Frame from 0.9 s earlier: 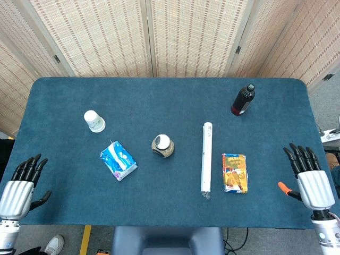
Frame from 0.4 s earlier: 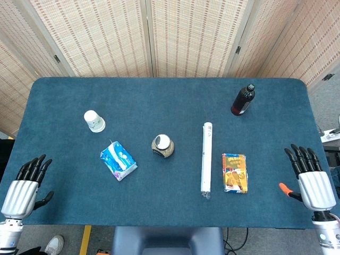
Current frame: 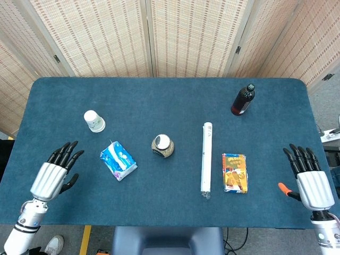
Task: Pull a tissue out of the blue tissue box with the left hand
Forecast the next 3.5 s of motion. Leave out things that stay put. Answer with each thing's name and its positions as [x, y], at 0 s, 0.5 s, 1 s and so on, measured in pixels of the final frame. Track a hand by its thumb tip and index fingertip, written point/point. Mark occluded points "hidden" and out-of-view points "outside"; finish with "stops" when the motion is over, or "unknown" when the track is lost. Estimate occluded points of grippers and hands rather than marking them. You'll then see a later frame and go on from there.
white tissue: [116, 156] [116, 156] [116, 156] [117, 155] [115, 154] [102, 149] [82, 160] [68, 174]
left robot hand: [77, 175]/[83, 151] [111, 173]/[124, 155] [116, 165]/[124, 154] [117, 159]/[121, 153] [113, 150]/[116, 144] [86, 144]/[89, 138] [67, 156]/[70, 150] [59, 170]/[62, 165]
right robot hand: [279, 184]/[284, 149] [276, 185]/[279, 150] [273, 186]/[275, 152] [271, 187]/[272, 153] stops

